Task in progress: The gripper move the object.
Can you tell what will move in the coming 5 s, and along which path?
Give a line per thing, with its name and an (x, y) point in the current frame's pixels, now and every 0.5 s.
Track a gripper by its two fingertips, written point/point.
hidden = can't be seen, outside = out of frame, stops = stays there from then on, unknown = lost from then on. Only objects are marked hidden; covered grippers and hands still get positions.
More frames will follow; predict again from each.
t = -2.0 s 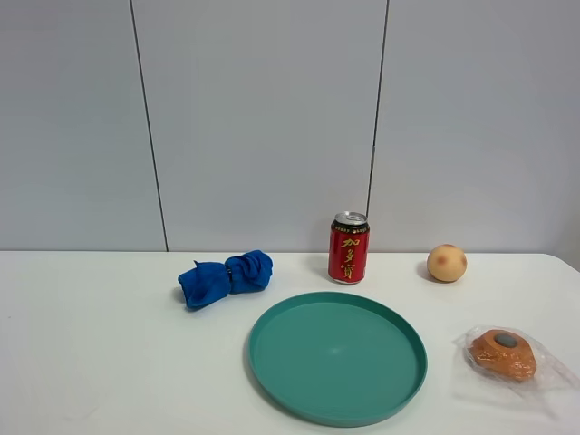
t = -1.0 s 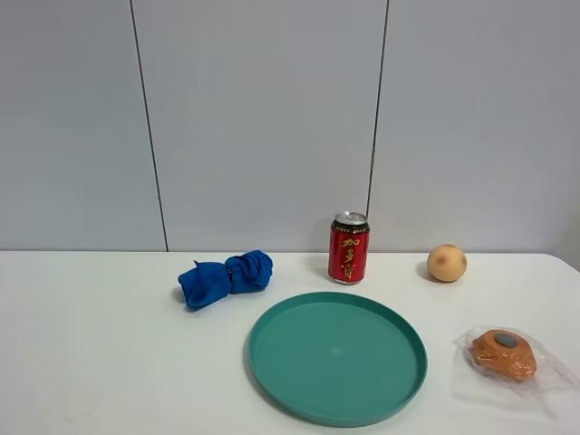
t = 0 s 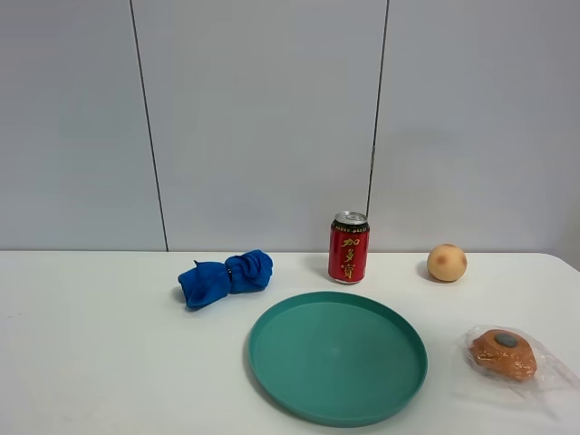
tan potato: (447, 263) (447, 263) (447, 263) (447, 263) (447, 263) (447, 263) (447, 263) (447, 263) (446, 263) (444, 263) (450, 232)
black robot gripper: outside (498, 190)/(578, 190) (483, 203)/(559, 203) (457, 226)/(522, 226) (442, 239)/(503, 242) (425, 257)/(484, 260) (418, 262)/(474, 265) (415, 268)/(470, 271) (421, 268)/(463, 270) (432, 267)/(452, 265) (440, 236)/(459, 234)

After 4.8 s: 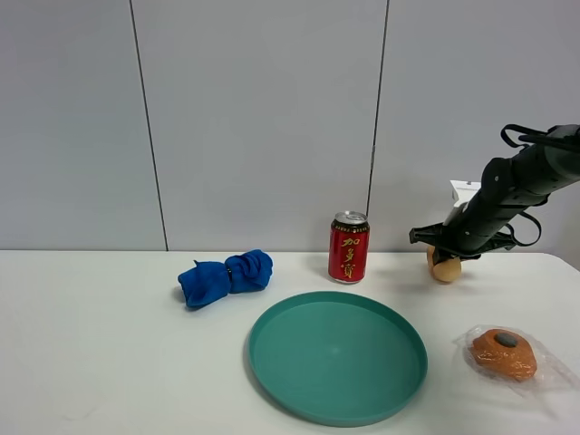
tan potato: (444, 262) (457, 192) (388, 235) (319, 277) (319, 308) (335, 325) (348, 339) stops
black robot gripper: (434, 265)/(452, 263) (446, 198)/(467, 196) (379, 243)/(398, 236) (311, 288)/(330, 276) (314, 320)/(330, 305) (319, 329)/(356, 300) (321, 334)/(377, 294) (309, 285)/(376, 255) (324, 150)/(401, 133) outside outside

